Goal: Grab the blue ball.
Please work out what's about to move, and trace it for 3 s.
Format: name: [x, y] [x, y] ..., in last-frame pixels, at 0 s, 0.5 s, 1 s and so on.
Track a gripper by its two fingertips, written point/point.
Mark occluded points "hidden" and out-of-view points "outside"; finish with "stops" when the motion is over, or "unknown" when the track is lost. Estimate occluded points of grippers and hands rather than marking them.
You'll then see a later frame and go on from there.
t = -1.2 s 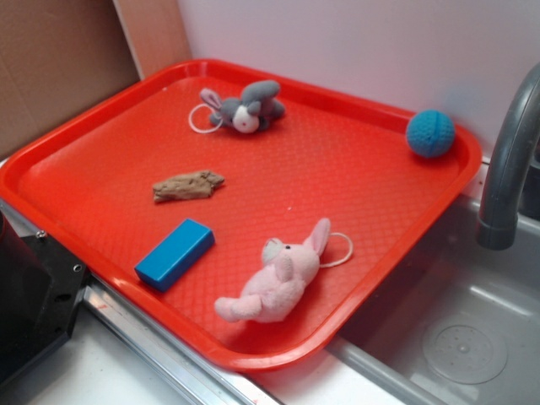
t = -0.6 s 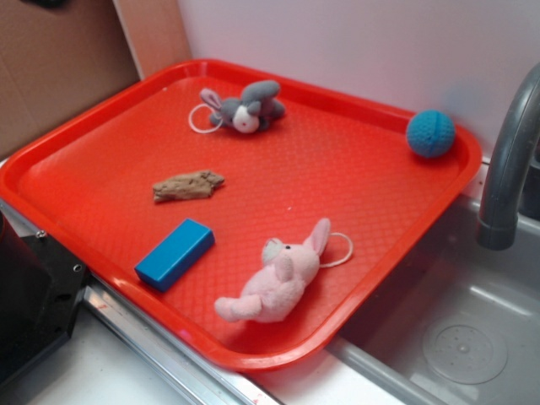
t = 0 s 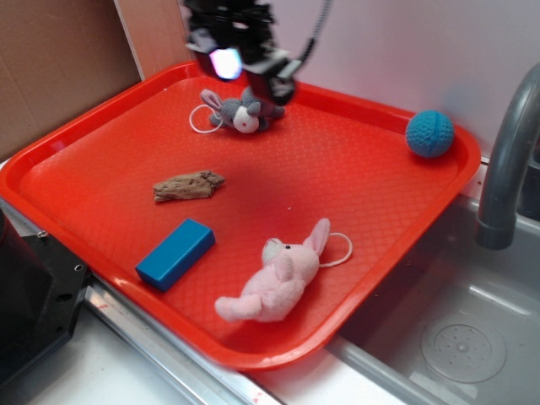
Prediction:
blue knitted ball: [430, 133] [430, 133] [430, 133] hidden hidden hidden [127, 19]
robot gripper: [222, 74]/[270, 99] [351, 111]/[400, 143] [397, 135]/[436, 166] [382, 140]/[408, 158] [322, 113]/[340, 122] [187, 46]/[205, 54] [89, 24]/[108, 30]

